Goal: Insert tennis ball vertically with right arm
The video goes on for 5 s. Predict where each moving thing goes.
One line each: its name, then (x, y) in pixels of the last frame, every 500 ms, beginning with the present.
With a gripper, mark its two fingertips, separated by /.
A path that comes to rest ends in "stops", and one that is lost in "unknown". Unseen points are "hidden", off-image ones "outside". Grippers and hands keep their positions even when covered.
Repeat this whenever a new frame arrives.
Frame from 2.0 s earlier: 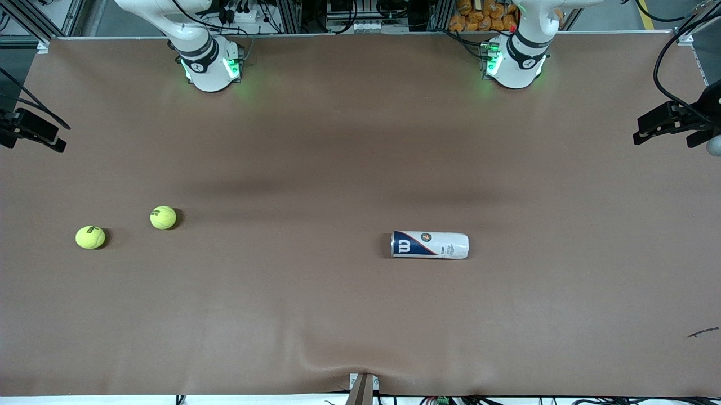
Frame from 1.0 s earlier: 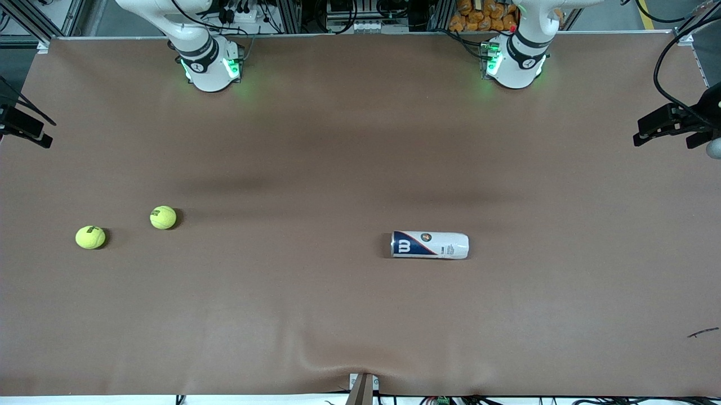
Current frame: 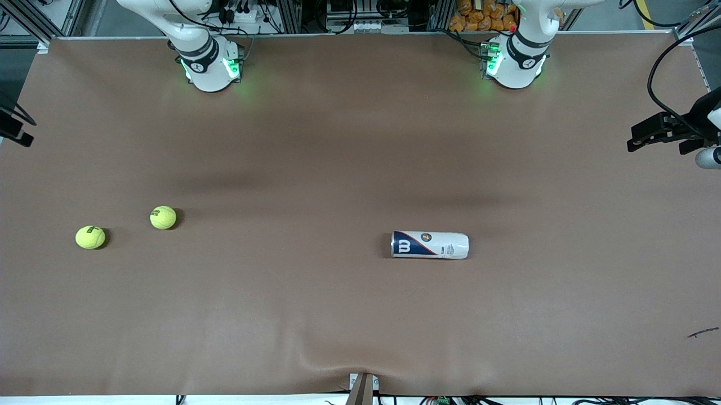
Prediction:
robot's left gripper: (631, 148)/(681, 150) (618, 156)/(665, 159) (558, 177)/(599, 190) (529, 188)/(563, 211) (501, 191)/(528, 219) (479, 195)/(497, 229) (460, 199)/(470, 234) (442, 216)/(446, 249) (437, 222)/(440, 254) (434, 225)/(435, 256) (433, 227)/(434, 257)
robot's right gripper: outside/(29, 142) outside/(21, 144) outside/(42, 148) outside/(44, 152) (13, 159)/(55, 166) (41, 164)/(79, 173) (63, 179)/(98, 188) (92, 192)/(125, 200) (107, 199)/(138, 206) (125, 209)/(153, 218) (143, 212)/(170, 220)

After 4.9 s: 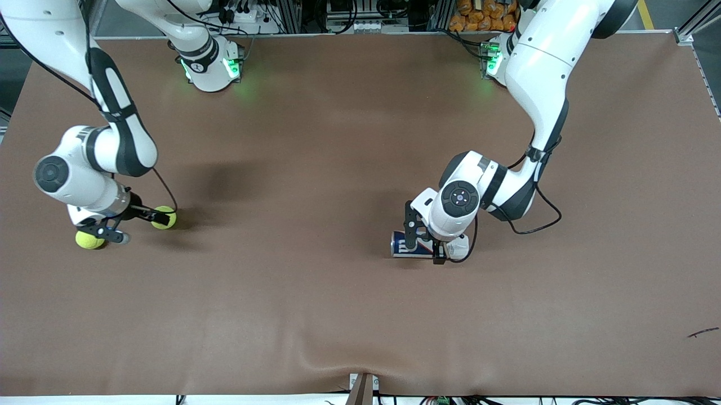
yellow tennis ball: (163, 217) (163, 217) (162, 217) (162, 218) (157, 220) (140, 216) (135, 206) (162, 206) (202, 203) (226, 200) (216, 197)
white and blue tennis ball can: (429, 245) (429, 245) (428, 245) (407, 239) (382, 233) (357, 225) (348, 223) (339, 219) (324, 208) (311, 197) (305, 189)
robot's left gripper: (434, 227)/(435, 257) (431, 230)/(431, 259) (432, 239)/(431, 259) (410, 232)/(410, 255) (382, 222)/(384, 247) (359, 215)/(360, 241) (342, 211)/(344, 240) (334, 208)/(334, 234) (313, 191)/(313, 217) (308, 190)/(308, 215) (299, 182)/(299, 204)
robot's right gripper: (138, 213)/(165, 222) (148, 211)/(174, 219) (149, 211)/(176, 219) (151, 213)/(174, 220) (151, 219)/(169, 224) (132, 212)/(152, 219) (130, 202)/(148, 210) (153, 201)/(168, 211) (199, 198)/(216, 210) (227, 195)/(244, 209) (204, 192)/(224, 207)

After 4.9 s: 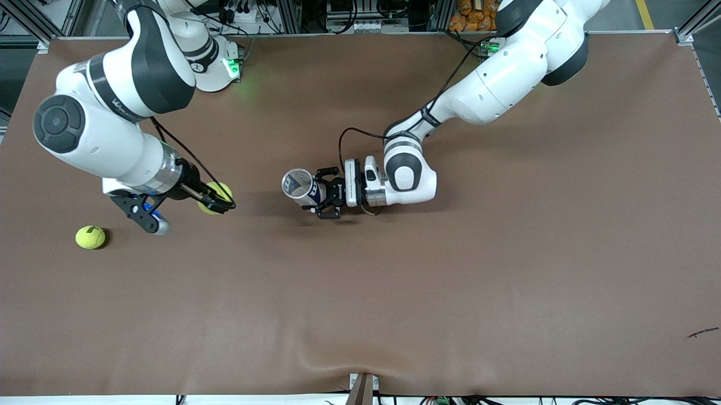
yellow tennis ball: (215, 198) (217, 194) (244, 187) (270, 180) (288, 176) (295, 176) stops
robot's right gripper: (209, 191)/(228, 206) (209, 189)/(229, 204) (233, 178)/(251, 196) (264, 171)/(281, 188) (284, 164)/(300, 182) (282, 161)/(305, 186) (257, 172)/(279, 198) (129, 209)/(155, 231) (62, 224)/(92, 235) (66, 230)/(94, 238) (72, 234)/(99, 240)

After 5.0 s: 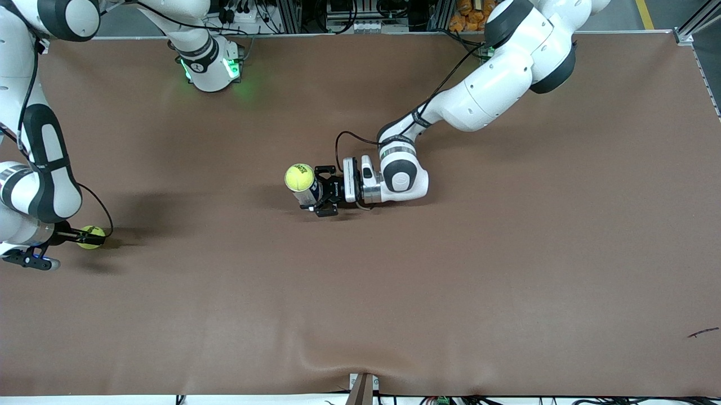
yellow tennis ball: (300, 178) (300, 178) (300, 178) (300, 177) (300, 177) (302, 181) (300, 187) (292, 192) stops
yellow tennis ball: (90, 237) (118, 230) (176, 207) (246, 177) (282, 170) (296, 175) (304, 180) (304, 185) stops
robot's right gripper: (72, 234)/(99, 240) (86, 234)/(107, 239) (161, 202)/(182, 211) (242, 170)/(263, 182) (276, 163)/(296, 176) (290, 171)/(309, 185) (296, 172)/(314, 186) (284, 164)/(310, 185) (279, 161)/(306, 181) (249, 160)/(277, 182) (165, 164)/(195, 181)

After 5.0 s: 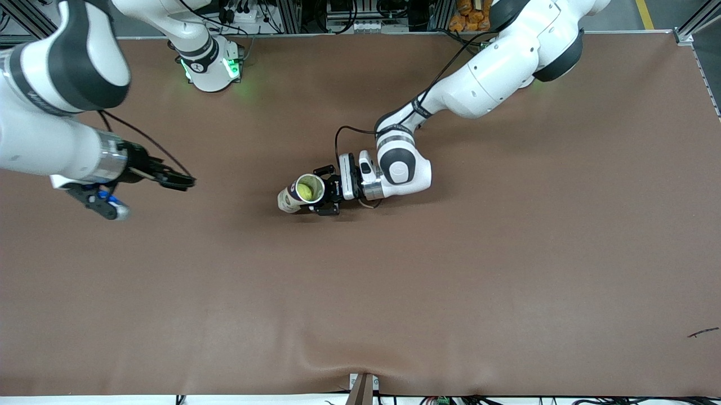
yellow tennis ball: (294, 197) (299, 195) (303, 193) stops
robot's left gripper: (299, 185)/(300, 206) (300, 180)/(302, 201) (307, 178)/(311, 199) (307, 172)/(311, 196) (306, 169)/(311, 196) (312, 170)/(318, 198) (320, 173)/(327, 201) (325, 177)/(333, 206) (339, 194)/(349, 223) (361, 205)/(368, 233) (381, 208)/(386, 234)
robot's right gripper: (161, 164)/(191, 181) (101, 161)/(135, 172) (68, 152)/(108, 154) (17, 141)/(64, 136) (13, 126)/(59, 128) stops

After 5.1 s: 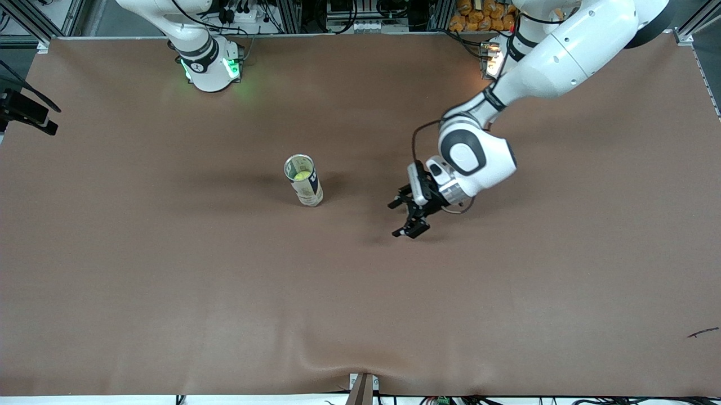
robot's left gripper: (388, 209)/(392, 235) (445, 219)/(441, 244) (518, 214)/(507, 243) (541, 200)/(540, 236) (507, 184)/(531, 212) (513, 180)/(553, 188) (591, 180)/(638, 178) (593, 168)/(639, 165) (607, 160)/(653, 156) (613, 142)/(660, 137) (616, 144)/(662, 139)

